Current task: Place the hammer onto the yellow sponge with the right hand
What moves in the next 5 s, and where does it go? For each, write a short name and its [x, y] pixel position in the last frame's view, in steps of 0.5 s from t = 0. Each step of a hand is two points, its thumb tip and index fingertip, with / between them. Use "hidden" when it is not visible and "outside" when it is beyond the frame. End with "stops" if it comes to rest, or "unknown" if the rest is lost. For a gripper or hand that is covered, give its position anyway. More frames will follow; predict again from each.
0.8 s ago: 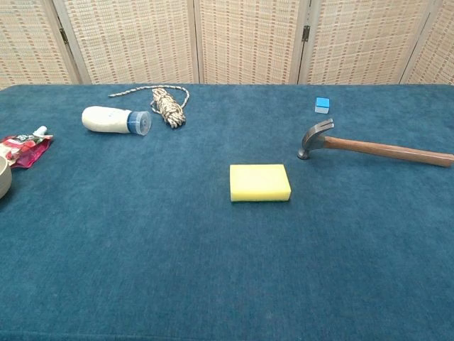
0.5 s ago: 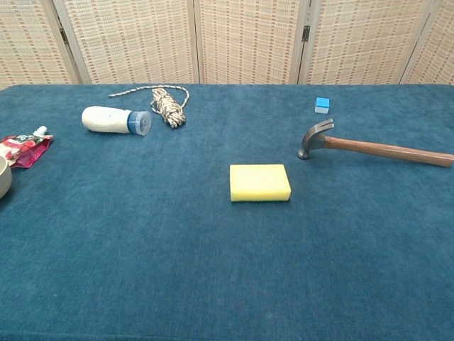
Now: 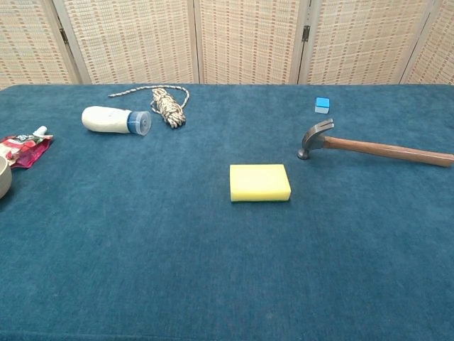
right robot hand: outside [445, 143]/[412, 89] [413, 143]/[383, 97] [386, 144]/[359, 106] [374, 150]/[351, 113] [354, 154]/[334, 121] [339, 155]/[324, 130] [346, 153]/[335, 134] [353, 151]/[345, 139] [351, 151]/[344, 142] [351, 147]/[346, 139]

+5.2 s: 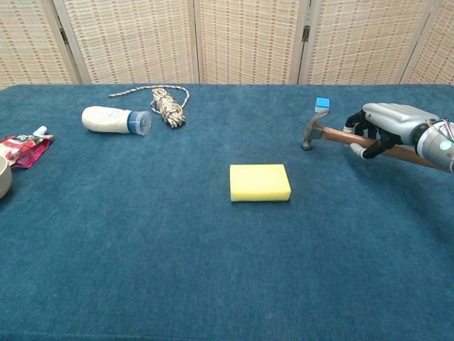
claw hammer with wooden handle: [371, 143] [352, 117] [331, 121] [336, 139] [331, 139] [328, 134] [331, 141] [332, 148] [341, 131] [323, 133] [316, 143]
right robot hand: [352, 145]/[347, 136] [339, 123]/[332, 117] [319, 128]/[312, 129] [324, 147]/[315, 150] [318, 146]/[309, 151] [315, 142]/[306, 146] [316, 148]/[307, 151] [317, 155]/[308, 158] [326, 135]/[318, 138] [310, 136]/[305, 139] [314, 138]/[306, 115]

